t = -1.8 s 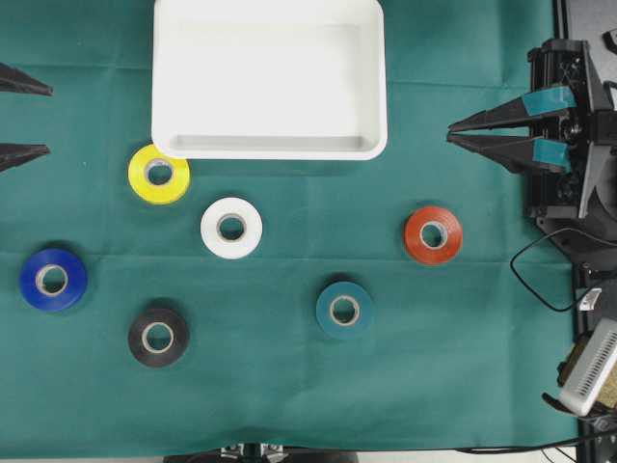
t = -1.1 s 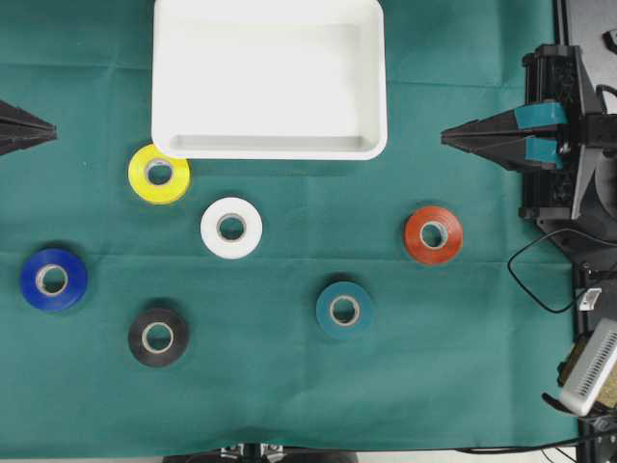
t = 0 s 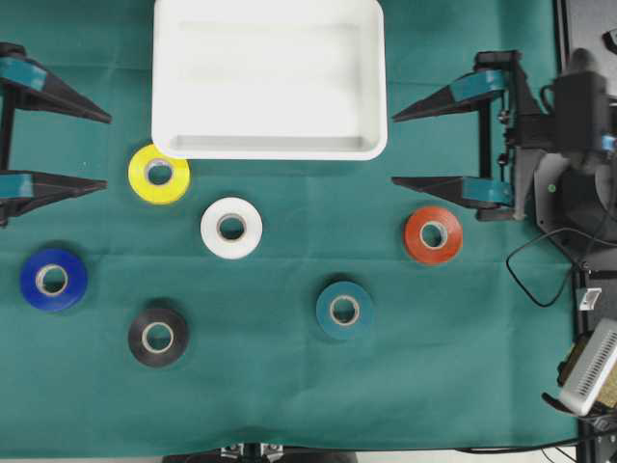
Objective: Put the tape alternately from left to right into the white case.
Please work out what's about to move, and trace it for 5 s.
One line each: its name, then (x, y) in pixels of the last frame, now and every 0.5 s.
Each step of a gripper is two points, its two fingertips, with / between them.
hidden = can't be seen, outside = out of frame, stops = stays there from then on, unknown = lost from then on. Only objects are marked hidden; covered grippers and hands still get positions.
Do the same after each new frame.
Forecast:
robot's left gripper: (109, 116)/(103, 189) (140, 123)/(137, 191) (159, 130)/(159, 193) (159, 131)/(159, 193) (159, 131)/(159, 193) (159, 132)/(158, 194) (158, 132)/(158, 193) (156, 132)/(156, 194) (150, 135)/(150, 196) stops
robot's right gripper: (400, 183)/(398, 111) (374, 188)/(374, 121) (338, 192)/(341, 131) (334, 193)/(337, 132) (337, 205)/(338, 144) (356, 243)/(353, 183) (367, 287)/(358, 233) (356, 297)/(349, 246) (342, 308)/(336, 259) (342, 309)/(337, 261) (339, 303)/(335, 267)

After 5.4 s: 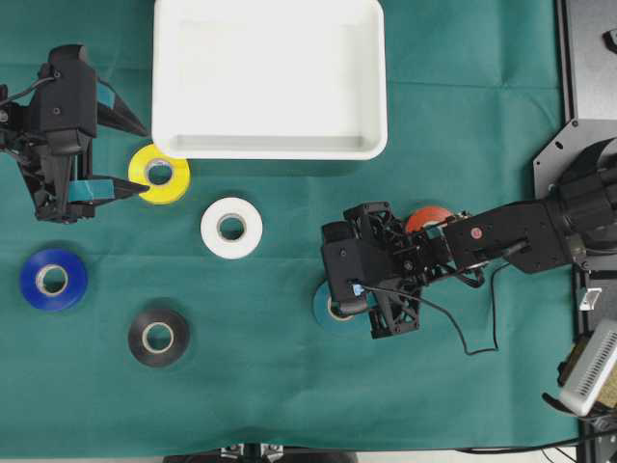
teal tape roll: (341, 306) (341, 307) (341, 293) (324, 225) (331, 138) (338, 105) (337, 96) stops
robot's right gripper: (336, 295)/(334, 278) (336, 294)/(334, 277) (338, 280)/(336, 262) (321, 209)/(323, 191) (331, 122)/(335, 105) (341, 83)/(348, 68) (337, 82)/(344, 67) (331, 99)/(349, 55) (318, 130)/(330, 80) (316, 165)/(321, 111) (350, 184)/(350, 128)

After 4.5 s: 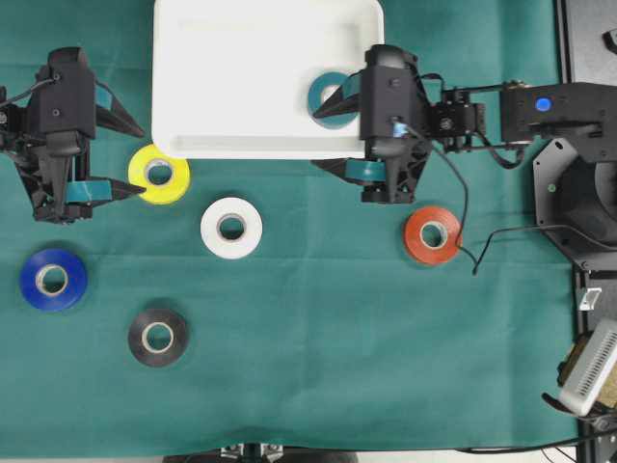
blue tape roll: (53, 280) (53, 280) (53, 280) (53, 280) (53, 280) (53, 280) (53, 280) (53, 280) (53, 280) (57, 281) (67, 286)
robot's left gripper: (145, 132)/(145, 192) (145, 133)/(145, 192) (145, 133)/(146, 192) (142, 150)/(139, 210) (108, 201)/(94, 260) (60, 221)/(43, 279) (57, 224)/(42, 280) (65, 228)/(52, 282) (69, 240)/(60, 279) (68, 259)/(67, 263) (77, 263)/(76, 267)
robot's right gripper: (315, 164)/(321, 110) (348, 183)/(348, 127) (360, 188)/(359, 132) (360, 189)/(359, 133) (358, 193)/(356, 138) (359, 202)/(356, 146) stops

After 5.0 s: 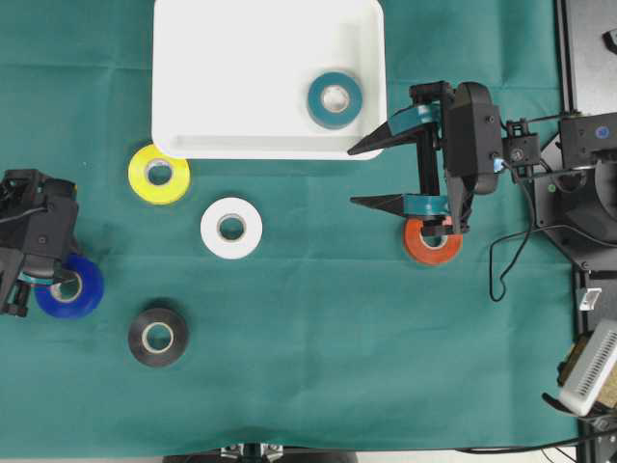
blue tape roll: (68, 287) (100, 262) (136, 225) (190, 156) (233, 108) (249, 99) (258, 97) (264, 105) stops
robot's left gripper: (80, 264)/(78, 268) (96, 269)/(94, 274) (140, 200)/(140, 205) (192, 134)/(192, 139) (239, 83)/(239, 87) (258, 68)/(259, 73) (259, 72)/(261, 77) (261, 60)/(269, 120) (244, 60)/(251, 122) (218, 104)/(218, 167) (180, 121)/(177, 186)
robot's right gripper: (359, 203)/(356, 147) (359, 205)/(356, 149) (356, 208)/(352, 153) (350, 210)/(346, 156) (350, 213)/(346, 158) stops

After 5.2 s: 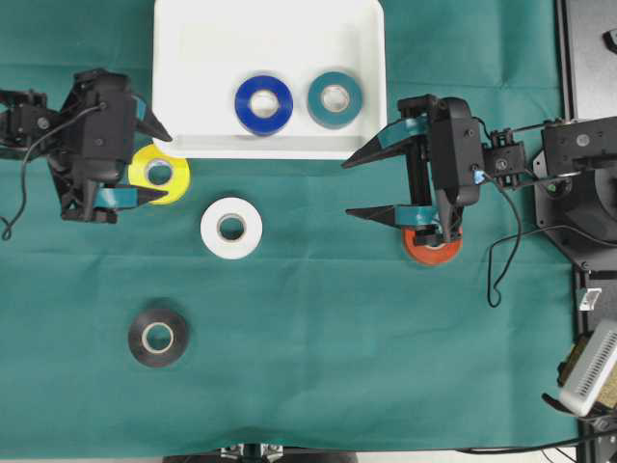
white tape roll: (231, 228) (231, 228) (231, 228) (231, 228) (231, 228) (231, 228) (231, 228) (232, 228) (232, 226) (234, 220) (238, 178)
robot's right gripper: (354, 214)/(349, 161) (351, 217)/(347, 164) (320, 245)/(313, 193) (283, 246)/(279, 195) (255, 265)/(249, 215) (238, 272)/(232, 223) (238, 276)/(232, 228) (235, 259)/(232, 239) (233, 260)/(230, 239) (237, 254)/(234, 231) (235, 207)/(234, 185)

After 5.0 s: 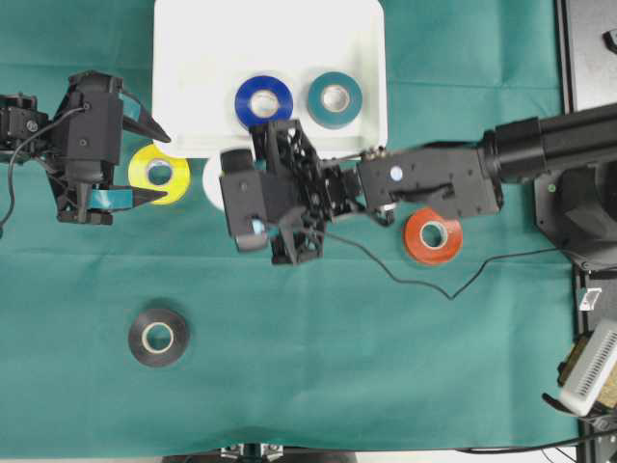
white tape roll: (237, 180) (254, 104) (281, 56) (303, 49) (325, 42) (332, 44) stops
robot's right gripper: (235, 210)/(234, 187) (244, 142)/(246, 121) (273, 100)/(277, 80) (303, 87)/(308, 67) (314, 68)/(320, 49) (321, 73)/(332, 44) (312, 85)/(331, 35) (296, 137)/(305, 80) (293, 204)/(291, 145) (319, 208)/(316, 148) (337, 212)/(332, 151)

